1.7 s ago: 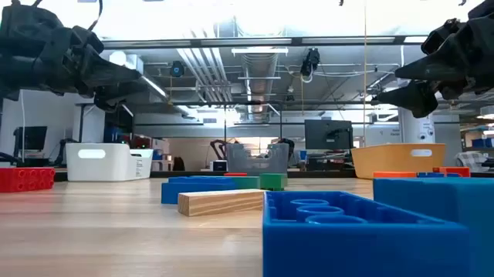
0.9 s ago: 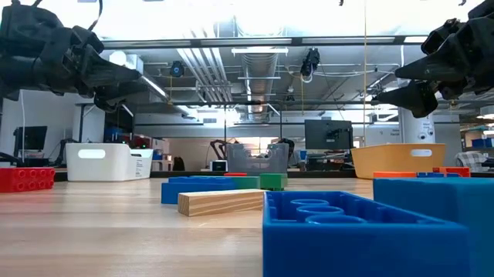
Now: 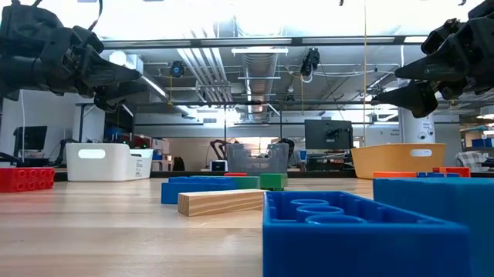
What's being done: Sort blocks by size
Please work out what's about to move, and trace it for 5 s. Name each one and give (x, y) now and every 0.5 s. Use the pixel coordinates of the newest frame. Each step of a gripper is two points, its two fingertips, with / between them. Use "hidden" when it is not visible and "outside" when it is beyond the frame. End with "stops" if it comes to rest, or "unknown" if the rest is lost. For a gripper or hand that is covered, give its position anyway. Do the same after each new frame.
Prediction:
left gripper: (141, 75)/(147, 87) (141, 75)/(147, 87) (142, 75)/(146, 79) (147, 64)/(140, 38) (150, 30)/(140, 7) (106, 66)/(125, 40) (83, 78)/(113, 68) (65, 102)/(95, 98) (50, 130)/(75, 129) (37, 156)/(59, 157) (40, 168)/(59, 169)
right gripper: (394, 73)/(373, 99) (394, 73)/(373, 99) (394, 73)/(373, 99) (392, 63)/(373, 91) (380, 17)/(371, 56) (365, 0)/(360, 30) (338, 0)/(348, 33) (326, 3)/(341, 35) (319, 6)/(334, 37) (314, 7)/(330, 37) (315, 5)/(330, 35)

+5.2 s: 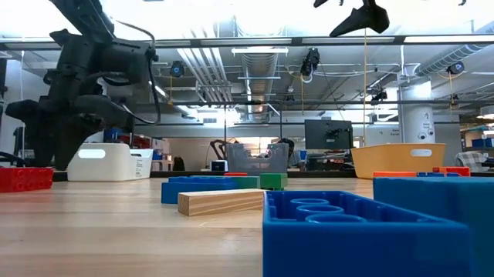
red toy brick: (22, 179) (10, 184) (10, 184) (11, 184) (19, 179) (38, 154) (73, 122) (128, 110) (121, 115) hidden hidden
left gripper: (42, 170)/(59, 172) (55, 164)/(73, 161) (0, 141)/(15, 144) (0, 163)/(20, 167) (4, 185)/(26, 188) (27, 158)/(49, 162) (65, 125)/(84, 128) (121, 112)/(136, 113) (112, 117)/(128, 117) (116, 112)/(133, 111) (127, 104)/(143, 101)

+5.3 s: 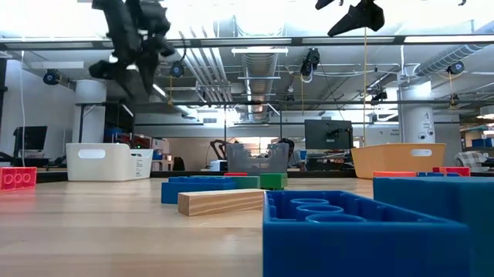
green toy brick: (273, 182) (273, 182) (273, 182) (273, 182) (273, 182) (273, 182) (273, 182) (273, 182) (281, 148) (279, 125) (268, 123)
left gripper: (134, 99)/(150, 95) (144, 78)/(161, 66) (143, 68)/(161, 54) (138, 51)/(153, 36) (125, 37)/(137, 23) (117, 36)/(129, 24) (115, 40)/(127, 28) (116, 40)/(128, 29) (117, 42)/(130, 31) stops
right gripper: (316, 8)/(327, 35) (316, 8)/(327, 35) (303, 6)/(316, 34) (278, 30)/(297, 49) (283, 88)/(305, 93) (286, 134)/(305, 136) (272, 166)/(288, 172) (271, 183)/(284, 183) (283, 153)/(291, 152) (278, 127)/(287, 129) (259, 124)/(272, 129)

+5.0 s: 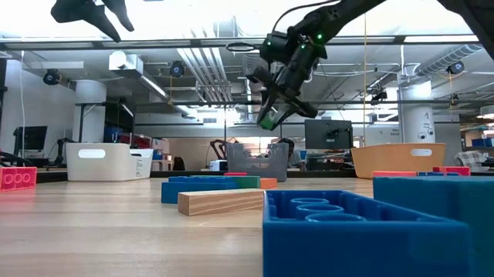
orange-red toy brick: (15, 178) (15, 178) (15, 178) (15, 178) (15, 178) (15, 178) (15, 178) (25, 178) (34, 178) (52, 170) (101, 129)
left gripper: (120, 42)/(132, 31) (120, 42)/(132, 31) (129, 54)/(144, 42) (138, 65)/(155, 53) (87, 78)/(109, 76) (40, 117)/(68, 119) (8, 145)/(42, 151) (15, 158)/(49, 164) (22, 172)/(55, 178) (37, 175)/(70, 180) (90, 134)/(114, 137)
right gripper: (259, 124)/(272, 129) (249, 109)/(265, 119) (269, 79)/(282, 86) (289, 49)/(299, 54) (303, 42)/(312, 49) (306, 53)/(313, 63) (305, 56)/(313, 66) (304, 56)/(312, 66) (303, 56)/(311, 65) (302, 56)/(310, 65) (298, 60)/(306, 68)

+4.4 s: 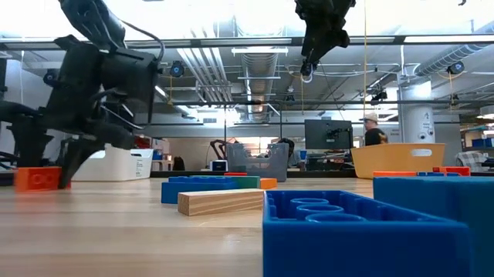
orange-red toy brick: (42, 178) (91, 137) (140, 96) (151, 86) (136, 98) hidden hidden hidden hidden hidden hidden
left gripper: (27, 183)/(61, 189) (79, 142)/(105, 146) (131, 100)/(150, 103) (144, 91)/(158, 93) (130, 103)/(142, 105) (122, 114)/(136, 115) (115, 125)/(133, 124) (151, 97)/(167, 95) (166, 84)/(183, 80) (172, 79)/(189, 74) (173, 79)/(188, 74)
right gripper: (303, 55)/(310, 65) (299, 59)/(307, 68) (295, 62)/(304, 71) (293, 71)/(302, 78) (290, 82)/(301, 88) (291, 84)/(302, 90) (293, 84)/(303, 90) (309, 80)/(320, 87) (349, 83)/(362, 90) (400, 93)/(412, 98) (459, 111)/(463, 111)

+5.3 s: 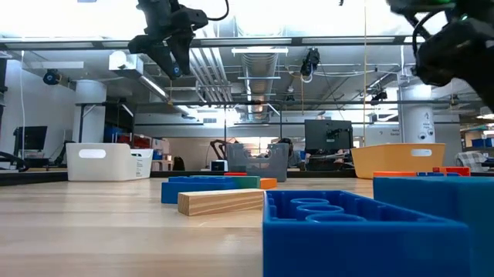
small blue toy brick: (443, 179) (443, 179) (443, 179) (443, 179) (443, 179) (400, 156) (327, 117) (281, 125) hidden hidden hidden
left gripper: (174, 79)/(188, 75) (174, 79)/(188, 75) (174, 79)/(188, 75) (174, 79)/(188, 75) (174, 79)/(188, 75) (174, 79)/(188, 75) (174, 79)/(188, 75) (174, 79)/(188, 72) (175, 77)/(189, 68) (125, 69)/(139, 62) (63, 59)/(77, 56)
right gripper: (492, 122)/(492, 119) (465, 147)/(479, 145) (435, 173)/(465, 170) (433, 178)/(461, 176) (431, 183)/(457, 183) (388, 160)/(410, 162) (318, 118)/(334, 123) (271, 125)/(285, 130) (256, 134)/(270, 139) (268, 118)/(283, 123) (286, 97)/(300, 101)

